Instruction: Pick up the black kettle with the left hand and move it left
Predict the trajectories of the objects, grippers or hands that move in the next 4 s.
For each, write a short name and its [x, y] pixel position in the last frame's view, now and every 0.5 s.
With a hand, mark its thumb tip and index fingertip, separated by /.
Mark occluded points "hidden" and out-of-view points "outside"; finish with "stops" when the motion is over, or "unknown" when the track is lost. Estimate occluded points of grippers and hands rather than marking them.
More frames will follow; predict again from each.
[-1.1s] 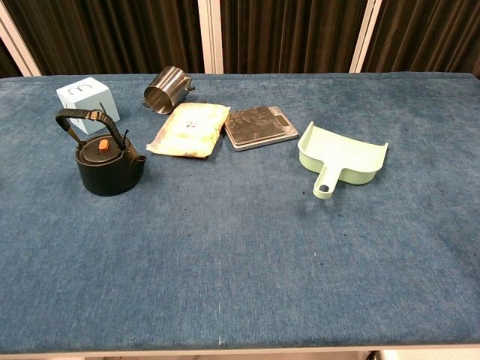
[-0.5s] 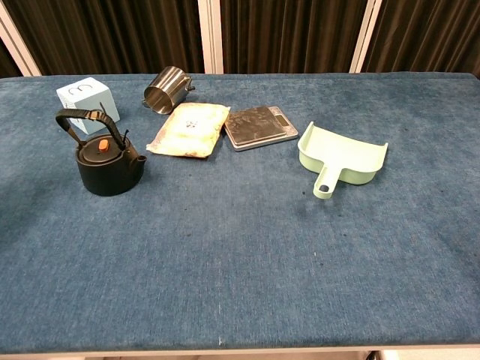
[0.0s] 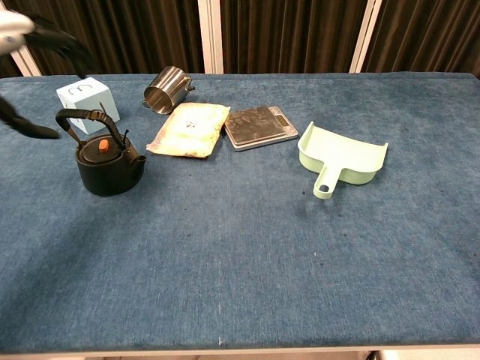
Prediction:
black kettle: [106, 157] [106, 157] [106, 157] [106, 157] [108, 158] [104, 156] [76, 141] [42, 123] [32, 124]
left five-fingered robot hand: [59, 136]/[95, 71] [103, 151]/[120, 113] [108, 164]/[115, 131] [107, 169]/[103, 141] [120, 172]/[96, 140] [139, 136]/[90, 132] [118, 81]/[65, 102] [84, 61]/[31, 82] [70, 82]/[22, 85]

